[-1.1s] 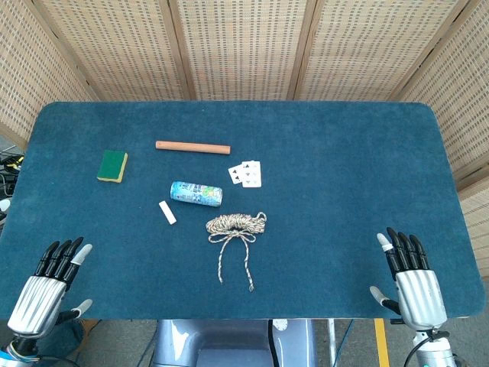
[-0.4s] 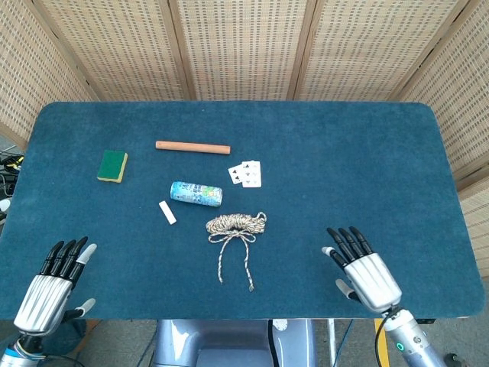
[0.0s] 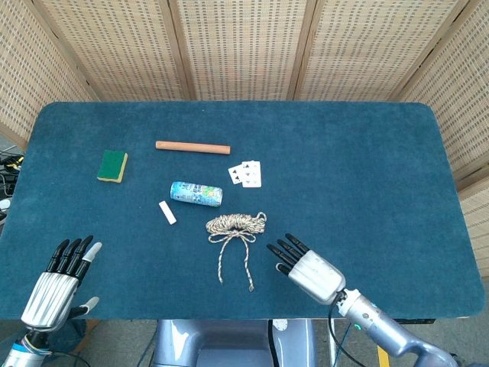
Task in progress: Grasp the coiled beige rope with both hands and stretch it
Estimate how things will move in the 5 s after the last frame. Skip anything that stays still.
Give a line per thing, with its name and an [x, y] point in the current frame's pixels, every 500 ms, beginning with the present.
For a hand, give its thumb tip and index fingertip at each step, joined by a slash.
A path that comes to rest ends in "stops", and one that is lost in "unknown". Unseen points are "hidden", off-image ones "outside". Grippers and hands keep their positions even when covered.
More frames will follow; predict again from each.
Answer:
left robot hand: [97, 299]/[100, 244] [98, 297]/[101, 242] [99, 297]/[103, 242] [100, 298]/[103, 243] [100, 299]/[104, 244] [100, 299]/[105, 244] [100, 298]/[105, 243] [101, 299]/[106, 244] [110, 295]/[119, 243] [152, 284]/[172, 246] [197, 278]/[214, 259]
right robot hand: [291, 279]/[277, 266] [255, 291]/[244, 284] [252, 289]/[243, 283] [266, 281]/[259, 272] [280, 276]/[269, 259] [277, 277]/[265, 259] [271, 274]/[261, 260] [270, 272]/[262, 261] [271, 265]/[264, 256] [274, 252]/[268, 243] [273, 250]/[267, 241]

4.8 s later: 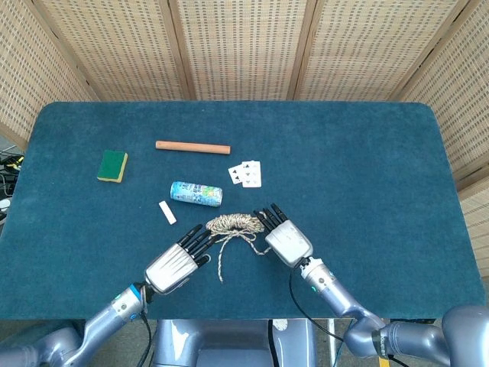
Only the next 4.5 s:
left robot hand: [189, 278]/[209, 258] [206, 277]/[221, 262] [219, 278]/[230, 266] [223, 280]/[233, 269] [224, 279]/[232, 271] [224, 278]/[231, 273] [221, 274]/[227, 270] [196, 249]/[201, 244] [143, 230]/[148, 221] [121, 228]/[126, 219]
right robot hand: [273, 250]/[267, 242] [272, 249]/[267, 241] [272, 248]/[267, 240] [274, 248]/[268, 240] [274, 248]/[268, 240] [274, 248]/[268, 240] [275, 247]/[270, 240] [286, 237]/[280, 228] [324, 224]/[318, 212] [343, 224]/[338, 211]

